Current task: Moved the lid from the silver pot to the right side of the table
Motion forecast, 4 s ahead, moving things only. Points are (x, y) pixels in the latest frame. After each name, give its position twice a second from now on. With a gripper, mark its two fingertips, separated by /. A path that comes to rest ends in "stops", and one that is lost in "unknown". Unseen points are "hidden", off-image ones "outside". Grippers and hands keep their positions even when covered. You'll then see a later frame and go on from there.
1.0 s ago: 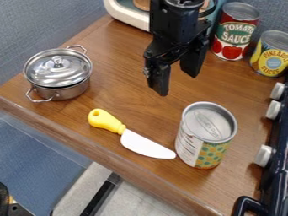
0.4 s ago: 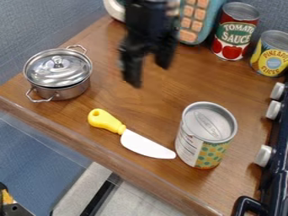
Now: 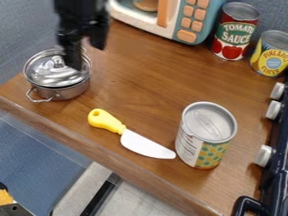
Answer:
silver pot lid: (58, 68) (58, 68) (58, 68) (64, 64) (95, 41) (174, 47) (212, 82) (215, 93) (216, 95)
black robot gripper: (77, 69)/(100, 49) (49, 70)/(67, 53) (50, 67)/(58, 59) (56, 61)/(64, 54) (86, 34)/(94, 27) (168, 40)/(175, 33) (205, 78)/(213, 71) (205, 94)/(217, 83) (206, 86)/(224, 70)

